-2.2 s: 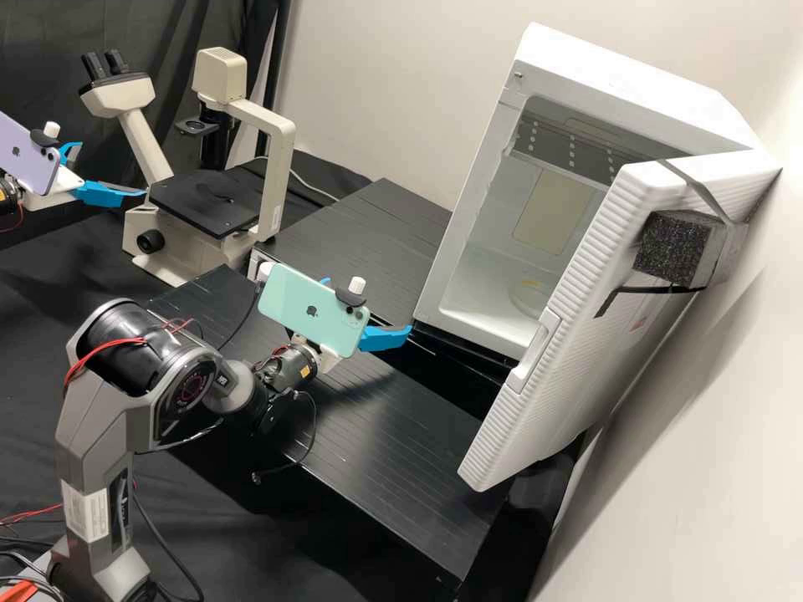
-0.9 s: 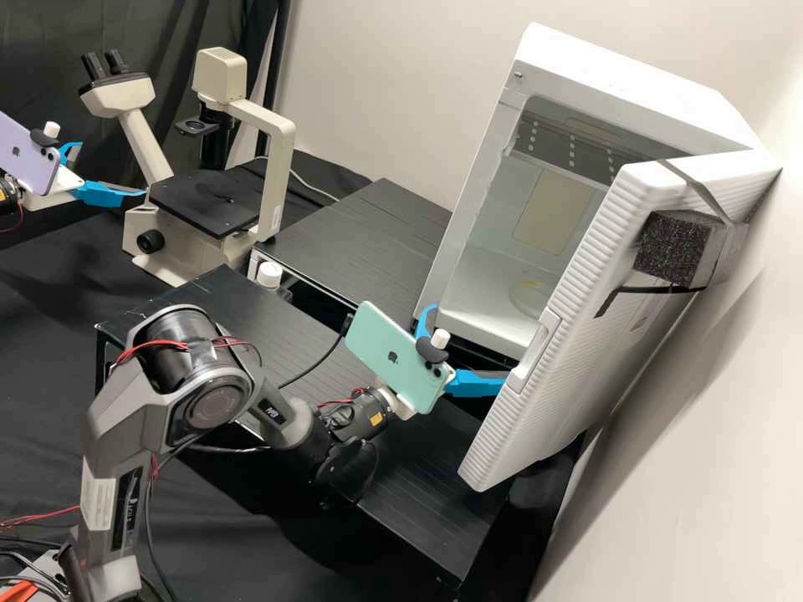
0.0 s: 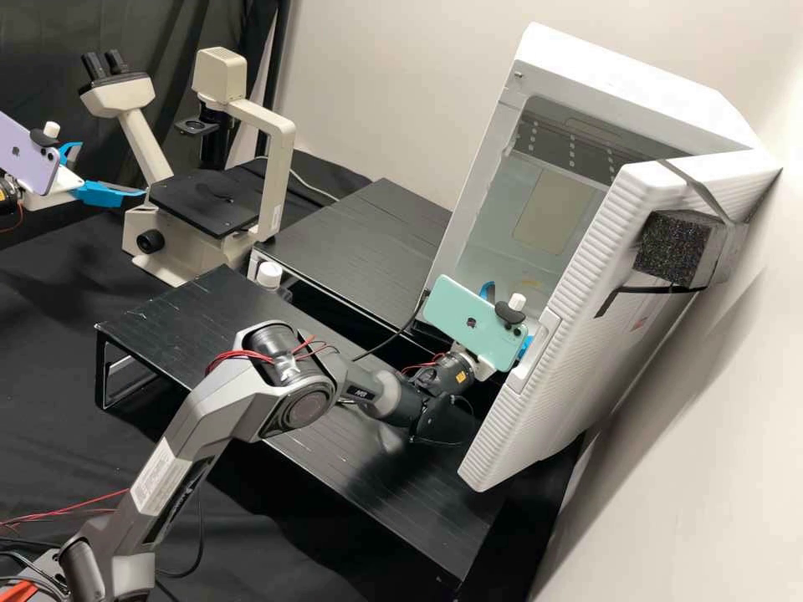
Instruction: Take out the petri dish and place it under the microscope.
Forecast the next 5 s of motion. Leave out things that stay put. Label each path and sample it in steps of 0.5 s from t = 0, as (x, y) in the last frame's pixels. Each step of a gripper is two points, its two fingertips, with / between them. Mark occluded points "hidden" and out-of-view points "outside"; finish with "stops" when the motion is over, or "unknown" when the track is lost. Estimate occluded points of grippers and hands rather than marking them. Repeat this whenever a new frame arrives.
robot's right gripper: (572, 343)/(491, 286) (563, 337)/(484, 282) (578, 326)/(494, 282) (574, 336)/(492, 290) (577, 328)/(497, 285) (576, 329)/(498, 285) (575, 338)/(502, 285) (580, 343)/(508, 288) (583, 339)/(511, 285) (571, 322)/(525, 288) (570, 321)/(524, 287)

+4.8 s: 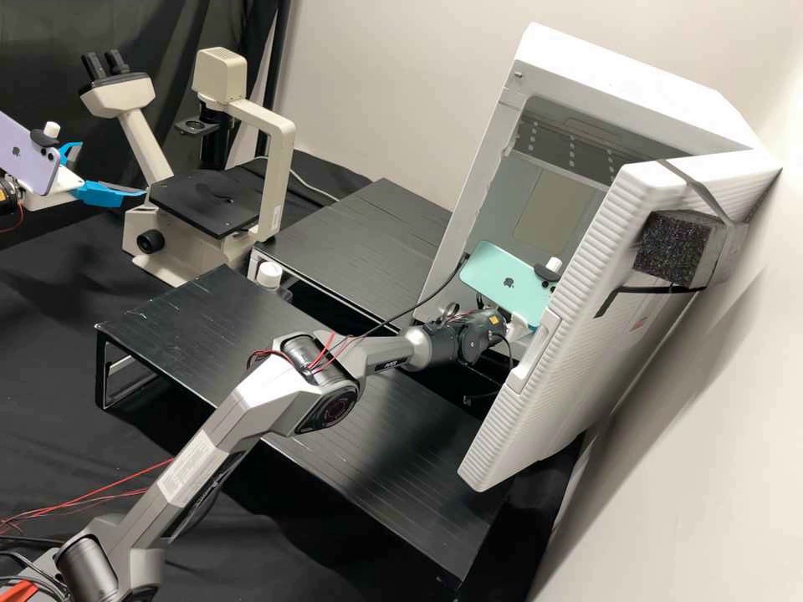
clear petri dish: hidden hidden hidden hidden hidden (445, 305) (345, 255) (260, 224) (235, 203) (217, 193) (209, 191)
robot's right gripper: (570, 321)/(524, 287) (570, 321)/(524, 287) (569, 323)/(523, 289) (563, 325)/(517, 290) (554, 326)/(503, 289) (480, 337)/(428, 298) (382, 264)/(318, 240) (289, 227)/(223, 216) (270, 212)/(210, 196) (252, 186)/(192, 173) (238, 200)/(181, 191)

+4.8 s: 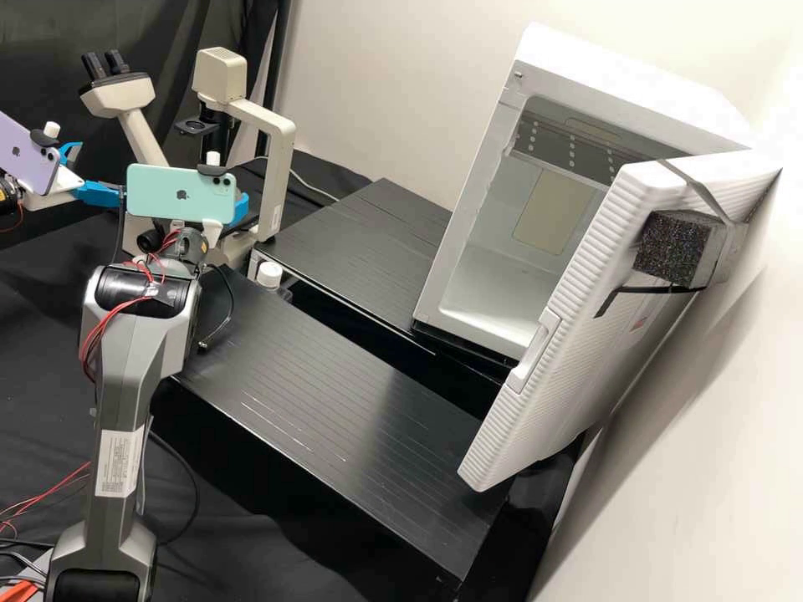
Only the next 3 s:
clear petri dish: (210, 192) (208, 189) (207, 186) (214, 186) (225, 188) stops
robot's right gripper: (241, 197)/(184, 188) (245, 194)/(190, 182) (237, 188)/(183, 179) (247, 196)/(196, 185) (265, 204)/(185, 187) stops

